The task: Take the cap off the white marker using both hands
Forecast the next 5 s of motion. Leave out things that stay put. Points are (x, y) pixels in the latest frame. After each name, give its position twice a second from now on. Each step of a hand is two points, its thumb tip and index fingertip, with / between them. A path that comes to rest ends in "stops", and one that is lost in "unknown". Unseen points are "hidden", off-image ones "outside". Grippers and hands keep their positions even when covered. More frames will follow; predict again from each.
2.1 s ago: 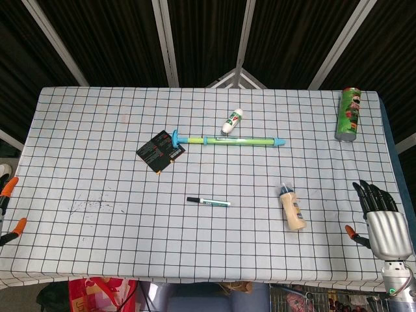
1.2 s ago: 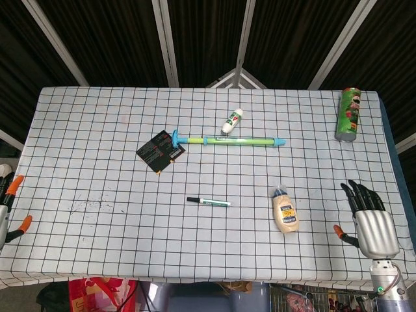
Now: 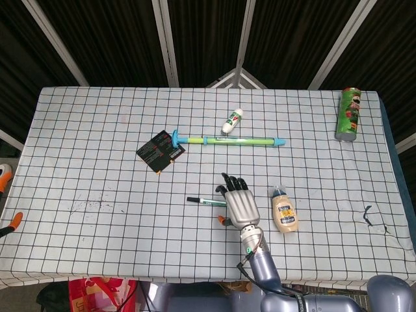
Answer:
white marker: (213, 202) (213, 202) (213, 204) (215, 203) (215, 204) (212, 205) (210, 203) (203, 199) (180, 203) (171, 206) (171, 205)
black marker cap: (193, 200) (193, 200) (193, 202) (195, 202) (195, 203) (191, 205) (188, 203) (178, 199) (153, 204) (143, 207) (144, 205)
left robot hand: (20, 214)/(8, 174) (18, 214)/(7, 175) (20, 214)/(10, 175) (23, 214)/(13, 174) (25, 213)/(16, 174) (27, 212)/(18, 173) (41, 209)/(32, 170) (80, 208)/(76, 172) (104, 209)/(104, 179) (117, 210)/(119, 184) (128, 212)/(131, 190)
right robot hand: (220, 218)/(217, 190) (217, 214)/(217, 195) (216, 209)/(217, 200) (220, 208)/(220, 200) (219, 208)/(220, 201) (217, 209)/(217, 201) (214, 207)/(215, 200) (207, 204)/(209, 196) (185, 208)/(185, 199) (176, 211)/(176, 202) (176, 210)/(178, 201)

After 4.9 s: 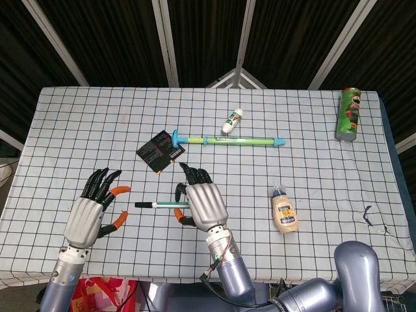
white marker: (171, 205) (172, 206) (174, 206) (174, 206) (174, 206) (174, 207) (177, 205) (191, 206) (198, 209) (200, 213) (201, 214)
black marker cap: (144, 205) (144, 206) (146, 206) (146, 206) (147, 206) (147, 207) (145, 207) (117, 211) (103, 207) (134, 194) (156, 187)
left robot hand: (125, 213)/(129, 189) (143, 211)/(146, 196) (147, 210)/(148, 201) (147, 210)/(148, 201) (149, 210)/(150, 201) (150, 210)/(151, 204) (148, 210)/(148, 204) (120, 214)/(119, 208) (106, 211)/(105, 203) (106, 208)/(100, 183) (60, 213)/(45, 177)
right robot hand: (176, 210)/(177, 201) (177, 211)/(179, 201) (179, 211)/(180, 201) (179, 211)/(181, 201) (180, 211)/(181, 201) (180, 211)/(181, 202) (183, 210)/(184, 201) (198, 210)/(199, 202) (204, 213)/(206, 205) (204, 217)/(206, 190) (256, 202)/(259, 162)

